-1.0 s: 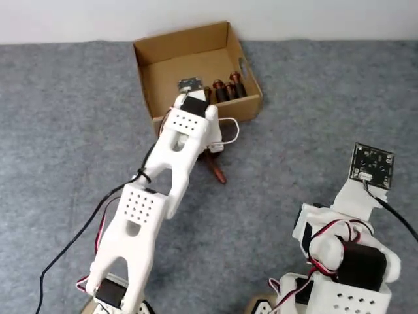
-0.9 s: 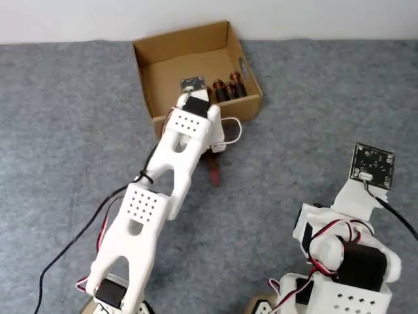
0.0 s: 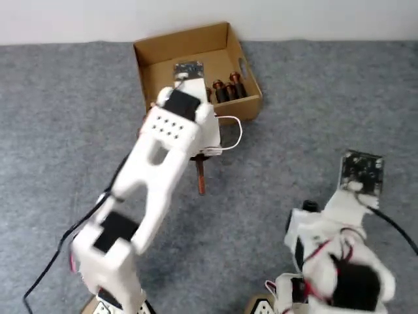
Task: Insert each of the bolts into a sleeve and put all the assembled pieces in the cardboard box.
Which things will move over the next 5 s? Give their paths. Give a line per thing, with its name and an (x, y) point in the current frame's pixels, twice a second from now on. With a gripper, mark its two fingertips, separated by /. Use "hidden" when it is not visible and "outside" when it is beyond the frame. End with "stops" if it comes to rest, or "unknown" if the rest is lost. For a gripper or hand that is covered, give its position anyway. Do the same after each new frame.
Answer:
copper bolt: (200, 171) (186, 158) (190, 158) (197, 162) (206, 166) (218, 175) (230, 190) (240, 188) (264, 179) (278, 126) (249, 74)
black sleeve: (310, 208) (289, 200) (267, 196) (244, 193) (231, 191) (232, 192) (234, 194) (241, 192) (264, 181) (276, 130) (249, 77)
left gripper: (194, 158)/(205, 157) (179, 143)/(192, 143) (179, 142)/(193, 142) (182, 145)/(198, 144) (189, 148)/(205, 148) (202, 159)/(218, 160) (215, 176)/(236, 187) (208, 175)/(237, 192) (165, 164)/(190, 169) (131, 187)/(138, 187) (131, 184)/(138, 184)
right gripper: (300, 212)/(317, 211) (278, 201)/(296, 201) (256, 198)/(273, 194) (234, 196)/(250, 186) (221, 195)/(236, 182) (221, 196)/(236, 182) (224, 196)/(239, 181) (231, 191)/(249, 177) (252, 177)/(272, 171) (263, 128)/(282, 129) (240, 80)/(255, 77)

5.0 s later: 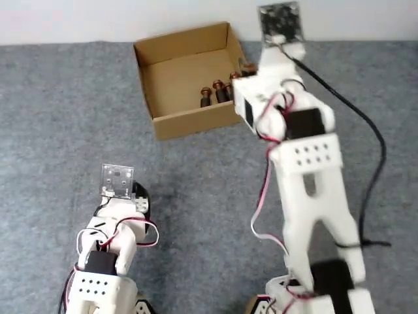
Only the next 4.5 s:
copper bolt: (249, 74) hidden hidden hidden hidden (188, 99) stops
black sleeve: (249, 77) hidden hidden hidden hidden (189, 105) stops
right gripper: (240, 80)/(255, 77) (225, 86)/(240, 81) (210, 91)/(224, 86) (199, 95)/(212, 90) (202, 93)/(220, 87) (205, 92)/(227, 85) (236, 132)/(253, 127) (268, 173)/(280, 170) (291, 206)/(300, 205) (286, 211)/(295, 209)

